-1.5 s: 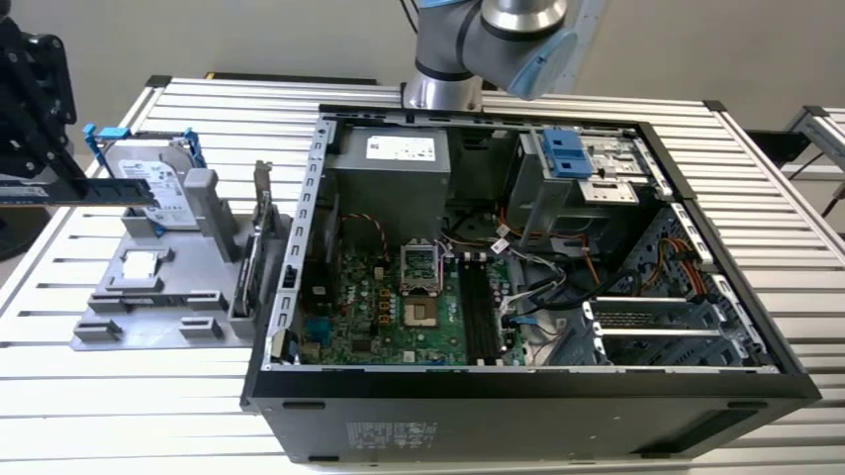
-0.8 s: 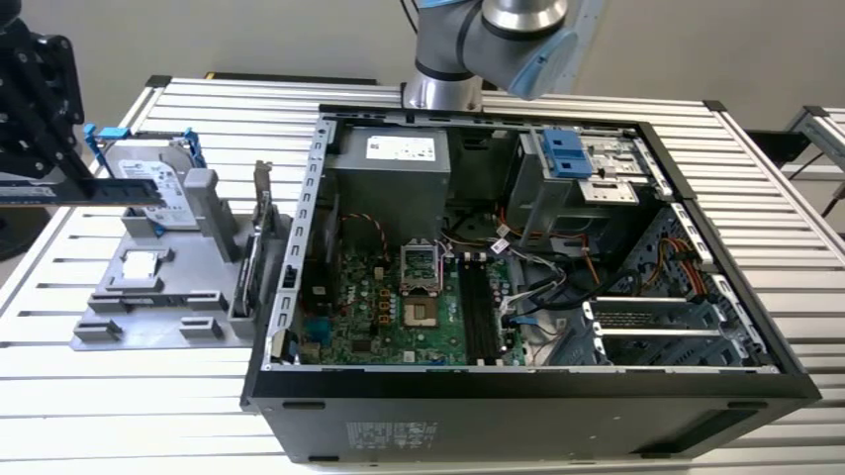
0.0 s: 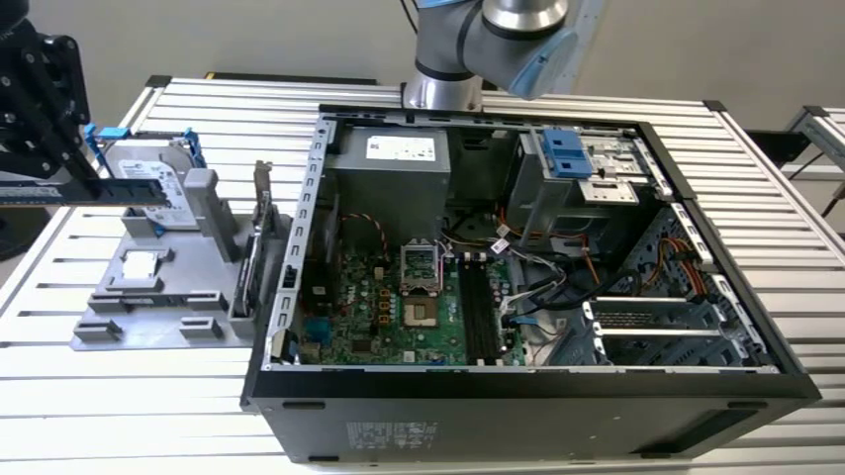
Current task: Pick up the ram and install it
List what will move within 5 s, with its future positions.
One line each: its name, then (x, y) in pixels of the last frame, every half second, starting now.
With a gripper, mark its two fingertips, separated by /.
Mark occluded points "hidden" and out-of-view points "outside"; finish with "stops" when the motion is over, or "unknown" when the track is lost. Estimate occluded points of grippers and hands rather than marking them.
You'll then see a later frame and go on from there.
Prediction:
RAM stick: (66, 193) (69, 193) (72, 193) (75, 193) (78, 193) (82, 193) (86, 193) (91, 193) (97, 193) (104, 193) (111, 193)
gripper: (90, 190)/(90, 190) (94, 190)/(94, 190) (97, 190)/(97, 190) (99, 190)/(99, 190) (101, 190)/(101, 190) (106, 190)/(106, 190) (110, 191)/(110, 191) (114, 191)/(114, 191) (119, 191)/(119, 191) (127, 191)/(127, 191) (134, 191)/(134, 191)

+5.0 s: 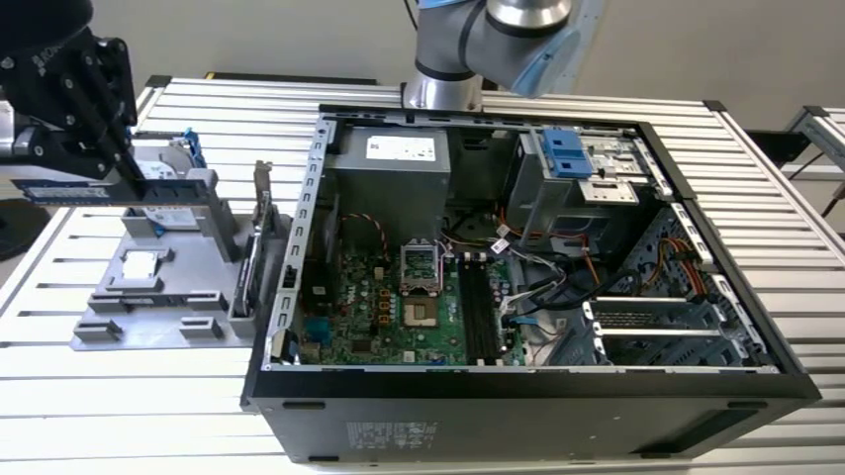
RAM stick: (111, 193) (118, 193) (124, 193) (131, 194) (137, 194) (144, 194) (149, 194) (154, 194) (160, 194) (166, 194) (172, 194)
gripper: (134, 191)/(134, 191) (141, 191)/(141, 191) (147, 191)/(147, 191) (153, 192)/(153, 192) (159, 192)/(159, 192) (165, 192)/(165, 192) (170, 192)/(170, 192) (175, 192)/(175, 192) (180, 192)/(180, 192) (186, 192)/(186, 192) (193, 192)/(193, 192)

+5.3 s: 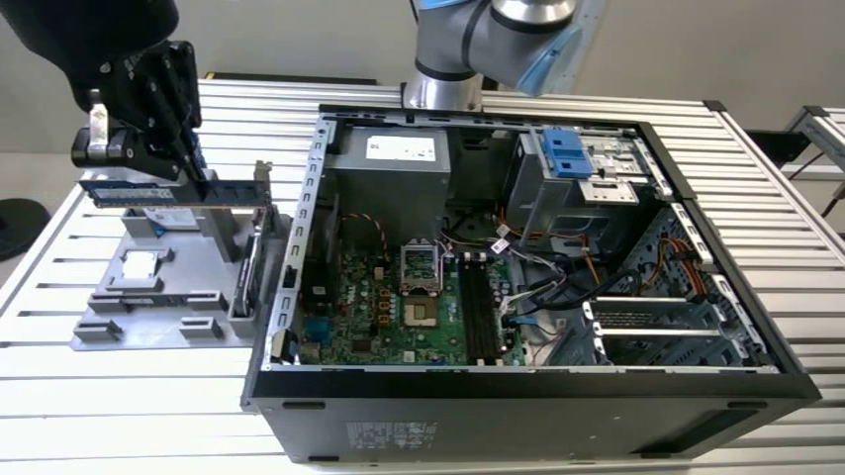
RAM stick: (176, 194) (183, 194) (191, 194) (198, 194) (206, 194) (213, 194) (219, 194) (226, 194) (232, 195) (239, 195) (247, 195)
gripper: (196, 192)/(196, 192) (204, 193)/(204, 193) (211, 193)/(211, 193) (219, 193)/(219, 193) (227, 193)/(227, 193) (234, 193)/(234, 193) (241, 193)/(241, 193) (247, 193)/(247, 193) (253, 194)/(253, 194) (261, 194)/(261, 194) (268, 194)/(268, 194)

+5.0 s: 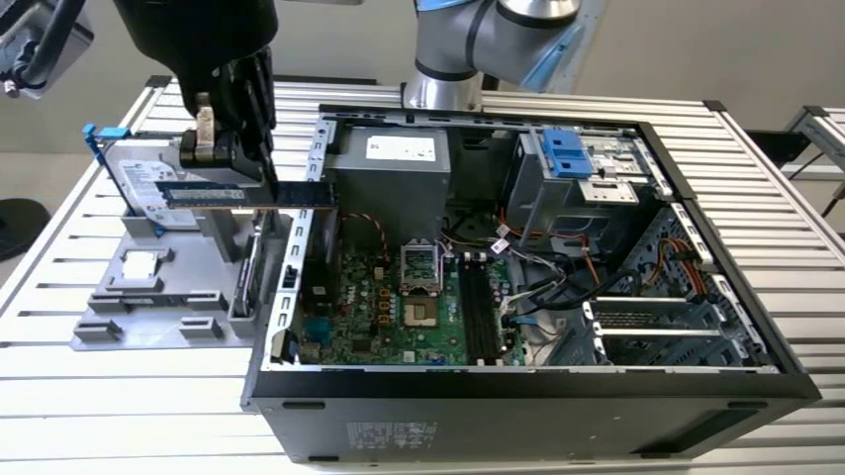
RAM stick: (247, 195) (253, 195) (261, 195) (268, 195) (275, 195) (282, 195) (289, 195) (296, 195) (302, 195) (309, 195) (316, 195)
gripper: (268, 194)/(268, 194) (275, 194)/(275, 194) (283, 194)/(283, 194) (289, 194)/(289, 194) (296, 195)/(296, 195) (303, 195)/(303, 195) (309, 195)/(309, 195) (316, 195)/(316, 195) (322, 195)/(322, 195) (329, 195)/(329, 195) (335, 195)/(335, 195)

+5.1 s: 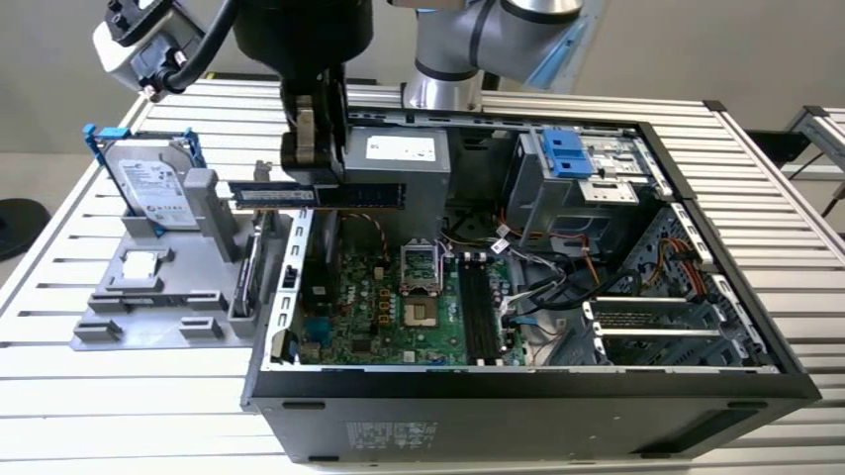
RAM stick: (317, 195) (325, 195) (331, 195) (338, 196) (343, 196) (350, 196) (356, 196) (363, 196) (370, 195) (375, 195) (381, 195)
gripper: (337, 195)/(337, 195) (343, 195)/(343, 195) (350, 196)/(350, 196) (355, 196)/(355, 196) (362, 196)/(362, 196) (368, 196)/(368, 196) (375, 196)/(375, 196) (381, 196)/(381, 196) (387, 196)/(387, 196) (392, 196)/(392, 196) (398, 196)/(398, 196)

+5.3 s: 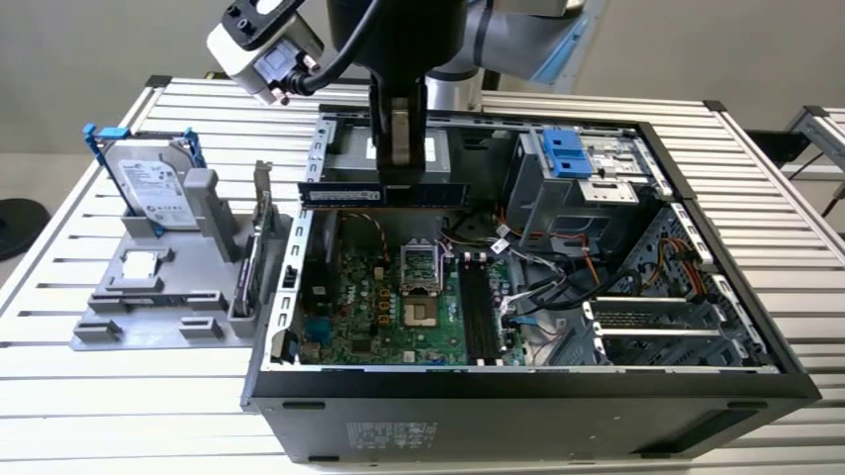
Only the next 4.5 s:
RAM stick: (384, 195) (389, 195) (395, 195) (400, 195) (405, 195) (411, 195) (416, 195) (421, 195) (426, 195) (431, 195)
gripper: (401, 196)/(401, 196) (406, 196)/(406, 196) (412, 196)/(412, 196) (417, 196)/(417, 196) (422, 197)/(422, 197) (427, 197)/(427, 197) (432, 197)/(432, 197) (436, 197)/(436, 197) (441, 197)/(441, 197) (446, 197)/(446, 197)

